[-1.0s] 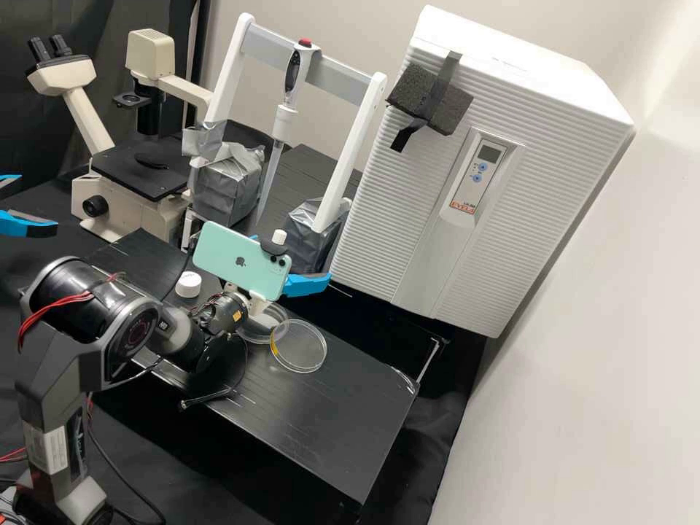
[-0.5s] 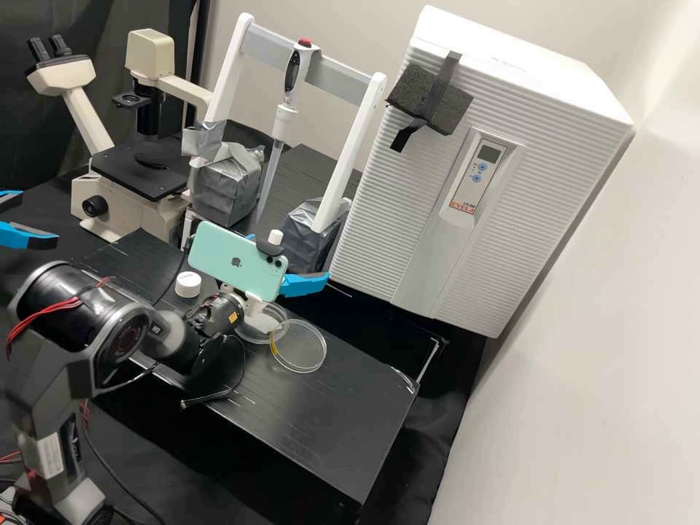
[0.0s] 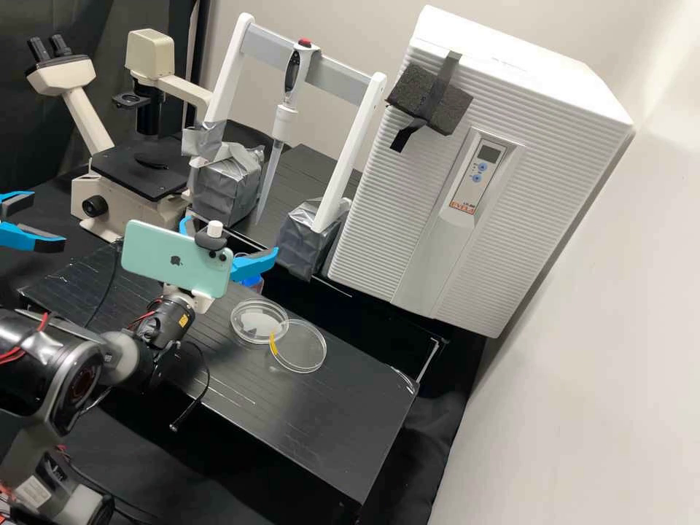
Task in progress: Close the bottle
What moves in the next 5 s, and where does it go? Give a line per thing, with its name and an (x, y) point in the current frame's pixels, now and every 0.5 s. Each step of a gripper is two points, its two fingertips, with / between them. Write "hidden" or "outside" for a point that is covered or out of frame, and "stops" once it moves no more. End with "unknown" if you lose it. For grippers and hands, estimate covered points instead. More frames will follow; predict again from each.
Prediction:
white bottle cap: hidden hidden (188, 284) (188, 284) (188, 284) (188, 284) (188, 284) (188, 284) (186, 280) (204, 263) (229, 244)
robot's left gripper: (61, 242)/(29, 200) (66, 238)/(35, 195) (67, 240)/(37, 197) (71, 240)/(44, 196) (72, 239)/(44, 195) (74, 238)/(47, 194) (76, 235)/(49, 191) (76, 235)/(49, 192) (73, 236)/(44, 193) (73, 236)/(44, 193) (63, 231)/(25, 191)
robot's right gripper: (279, 254)/(186, 219) (238, 265)/(136, 242) (225, 274)/(122, 257) (201, 273)/(173, 267) (201, 274)/(173, 269) (201, 276)/(173, 270) (200, 280)/(172, 274) (200, 280)/(172, 274) (198, 279)/(170, 273) (212, 265)/(185, 258) (243, 239)/(217, 232)

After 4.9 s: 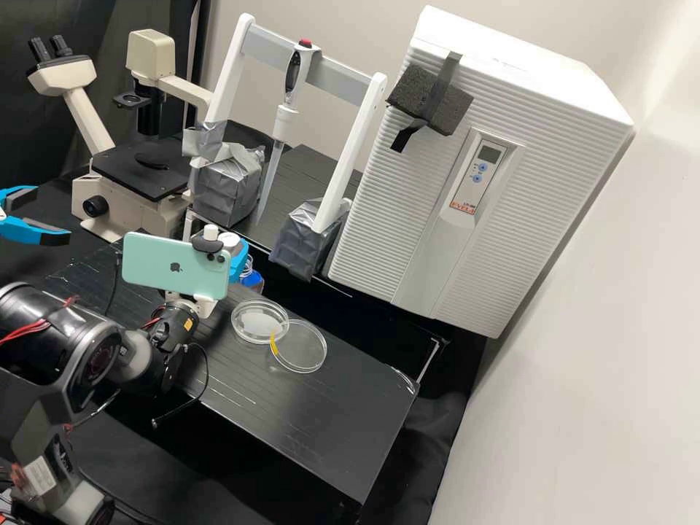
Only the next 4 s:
white bottle cap: (227, 244) (239, 246) (244, 252) stops
robot's left gripper: (66, 235)/(31, 193) (55, 224)/(10, 185) (58, 227)/(16, 187) (59, 226)/(19, 186) (60, 226)/(20, 185) (60, 226)/(21, 185) (62, 226)/(23, 185) (63, 223)/(25, 181) (66, 224)/(29, 182)
robot's right gripper: (241, 242)/(215, 236) (255, 242)/(229, 235) (258, 252)/(233, 244) (261, 253)/(236, 245) (259, 253)/(235, 244) (257, 254)/(232, 245) (257, 254)/(232, 245) (257, 254)/(232, 245) (285, 270)/(197, 238)

